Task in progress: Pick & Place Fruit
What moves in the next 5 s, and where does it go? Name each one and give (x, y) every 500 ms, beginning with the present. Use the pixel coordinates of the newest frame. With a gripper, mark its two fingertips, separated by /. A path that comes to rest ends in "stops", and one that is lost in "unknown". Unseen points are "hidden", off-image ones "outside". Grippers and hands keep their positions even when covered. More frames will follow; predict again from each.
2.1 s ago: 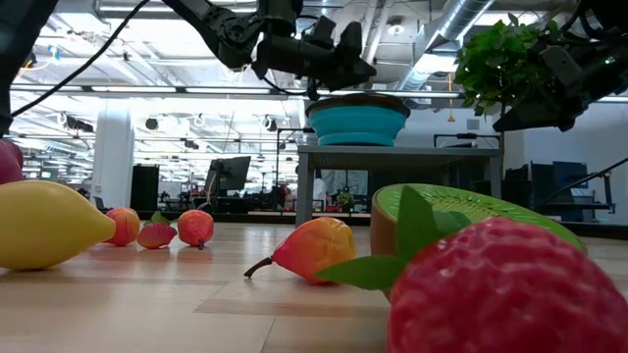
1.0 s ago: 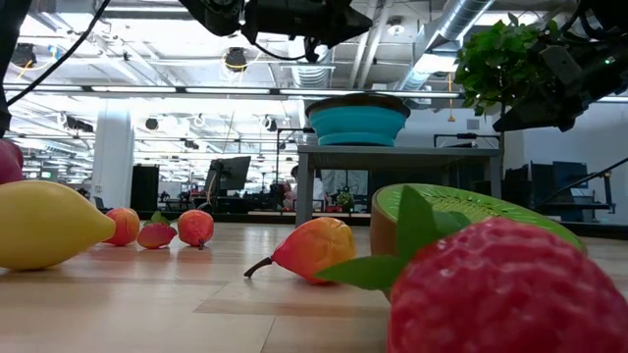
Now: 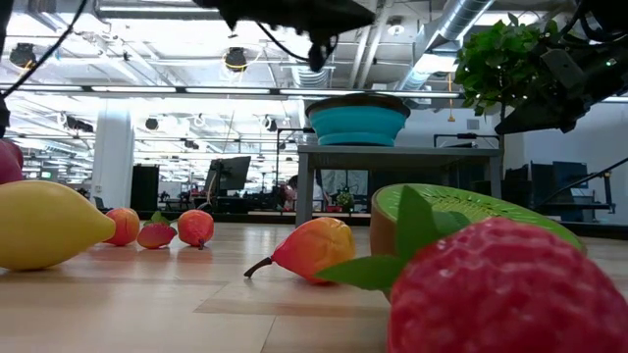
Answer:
robot's left gripper: (375, 17)/(375, 17) (295, 41)/(295, 40) (207, 137)/(208, 136) (223, 115)/(223, 114) (251, 68)/(251, 68) (267, 71)/(267, 71) (291, 78)/(291, 78) (153, 176)/(153, 176) (135, 184)/(136, 184) (129, 185)/(142, 185) (120, 184)/(150, 185)

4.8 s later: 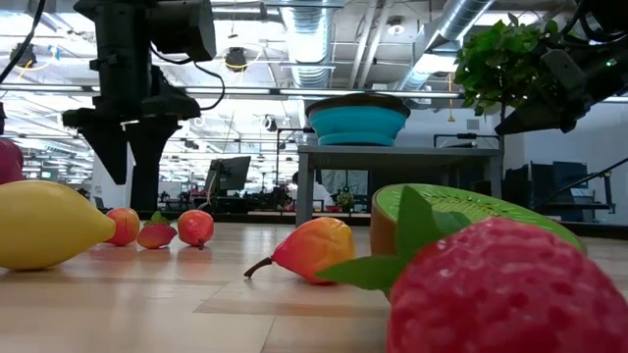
robot's left gripper: (122, 185)/(148, 185) (123, 184)/(151, 185) (78, 216)/(108, 222) (97, 219)/(123, 222) (129, 193)/(155, 190) (125, 197)/(152, 196) (123, 222)/(150, 218) (119, 227)/(146, 224) (125, 227)/(146, 223) (130, 225)/(144, 223) (200, 194)/(211, 187)

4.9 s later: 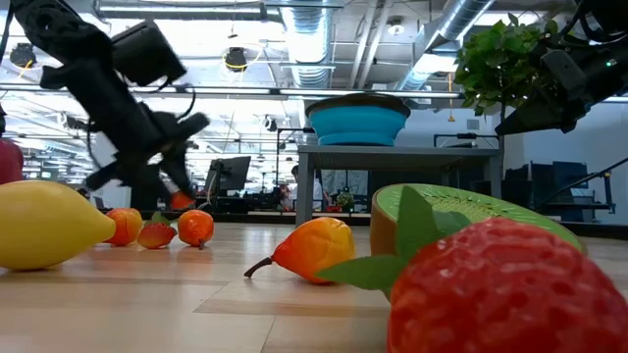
small red fruit: (181, 200) (256, 107) (283, 83) (310, 59) (337, 44) (351, 65) hidden hidden hidden hidden hidden
robot's left gripper: (180, 207)/(192, 201) (261, 115)/(266, 103) (283, 50)/(287, 40) (305, 31)/(310, 22) (340, 45)/(347, 38) (356, 71)/(363, 68) (343, 78)/(358, 71) (355, 60)/(364, 54) (350, 15)/(354, 10) (304, 8)/(306, 3) (295, 17)/(295, 16)

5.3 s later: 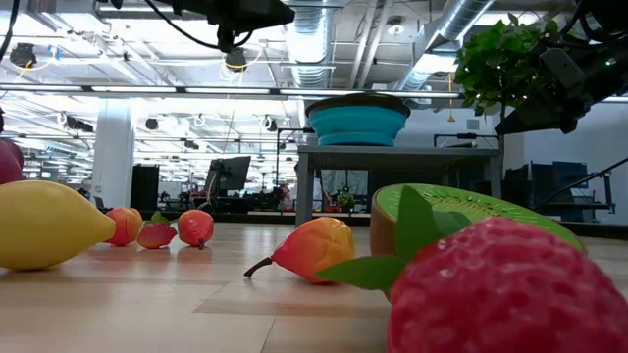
robot's left gripper: (295, 18)/(295, 17) (265, 75)/(266, 75) (229, 116)/(229, 115) (204, 144)/(204, 144) (133, 182)/(133, 182) (117, 190)/(140, 186) (118, 190)/(153, 183) (116, 205)/(148, 202) (109, 232)/(141, 229) (110, 233)/(137, 231) (118, 233)/(135, 231)

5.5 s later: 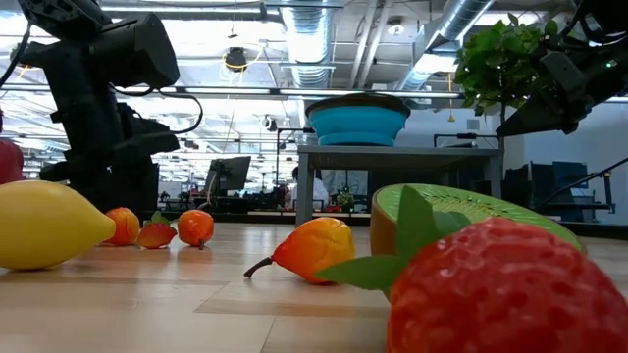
red-orange pear: hidden hidden (202, 145) (249, 86) (270, 58) (291, 48) (311, 41) (336, 55) (361, 69) hidden hidden
robot's left gripper: (123, 232)/(136, 231) (147, 222)/(160, 218) (225, 147)/(233, 134) (263, 91)/(268, 76) (282, 61)/(287, 49) (289, 40)/(294, 30) (318, 42)/(325, 34) (346, 48)/(353, 42) (368, 66)/(374, 61) (375, 74)/(383, 69) (372, 70)/(386, 59)

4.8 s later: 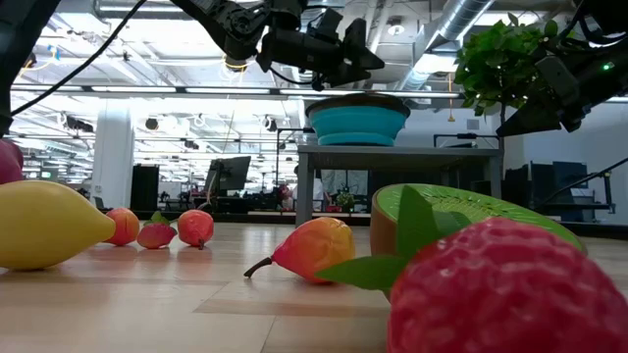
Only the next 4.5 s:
robot's left gripper: (372, 74)/(385, 64) (368, 60)/(377, 51) (348, 25)/(351, 19) (332, 74)/(332, 73) (267, 106)/(267, 106) (300, 31)/(300, 31) (332, 61)/(332, 61) (268, 136)/(268, 136) (243, 123)/(243, 123) (248, 126)/(243, 121)

